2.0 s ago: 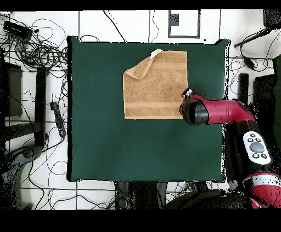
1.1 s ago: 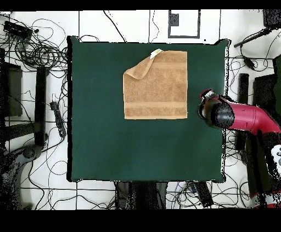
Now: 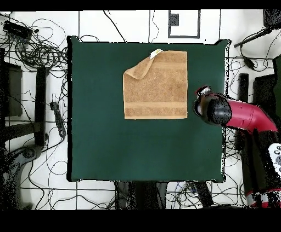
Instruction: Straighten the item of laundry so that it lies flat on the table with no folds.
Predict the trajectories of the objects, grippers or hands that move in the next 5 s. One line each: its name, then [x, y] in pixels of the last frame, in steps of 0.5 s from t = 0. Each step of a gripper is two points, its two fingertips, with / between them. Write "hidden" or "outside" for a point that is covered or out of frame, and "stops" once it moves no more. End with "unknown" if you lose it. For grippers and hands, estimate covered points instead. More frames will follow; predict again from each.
gripper: [204, 90]/[209, 97] [203, 88]/[207, 95] [205, 88]/[209, 95] [203, 89]/[207, 96] [191, 84]/[196, 91] [179, 79]/[184, 86] [174, 81]/[180, 87] [172, 79]/[177, 85] [169, 76]/[174, 81] stops

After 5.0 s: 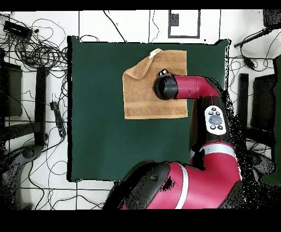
gripper: [167, 74]/[173, 80] [171, 72]/[176, 78] [181, 63]/[186, 70] [181, 61]/[187, 68] [179, 64]/[184, 71] [176, 66]/[182, 72] [174, 66]/[179, 73] [176, 70]/[182, 77] [180, 69]/[186, 77] [179, 71]/[185, 78] [173, 76]/[179, 82]

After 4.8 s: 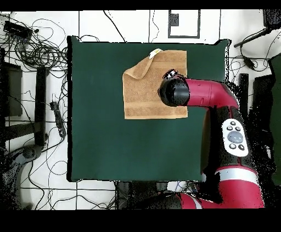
gripper: [175, 74]/[181, 81] [167, 79]/[173, 85] [159, 81]/[165, 87] [159, 81]/[165, 87] [158, 81]/[164, 87] [158, 80]/[165, 86] [160, 77]/[166, 83] [159, 79]/[165, 84] [152, 83]/[159, 88] stops

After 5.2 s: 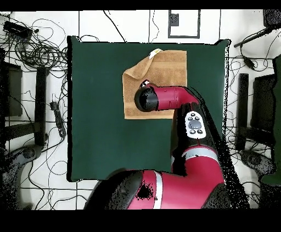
gripper: [151, 84]/[157, 89] [153, 86]/[159, 91] [157, 83]/[163, 89] [157, 84]/[163, 90] stops

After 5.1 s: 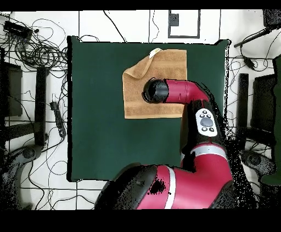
tan towel: [156, 85] [157, 82] [158, 78] stops
gripper: [156, 85]/[161, 91] [157, 81]/[162, 87] [158, 76]/[163, 82] [158, 76]/[164, 82] [171, 80]/[176, 87] [197, 95]/[201, 102] [201, 101]/[205, 108] [193, 99]/[198, 106] [196, 93]/[202, 99] [201, 88]/[206, 95] [197, 87]/[203, 94]

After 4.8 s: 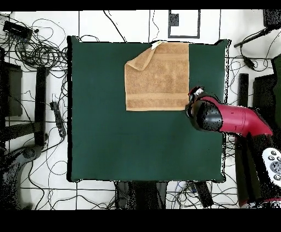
gripper: [199, 88]/[205, 95] [190, 84]/[196, 90] [179, 77]/[185, 83] [167, 76]/[174, 82] [161, 79]/[168, 84] [162, 88]/[169, 93] [164, 93]/[171, 98] [163, 95]/[170, 100] [158, 101]/[165, 105] [158, 101]/[164, 106] [169, 102]/[175, 107]

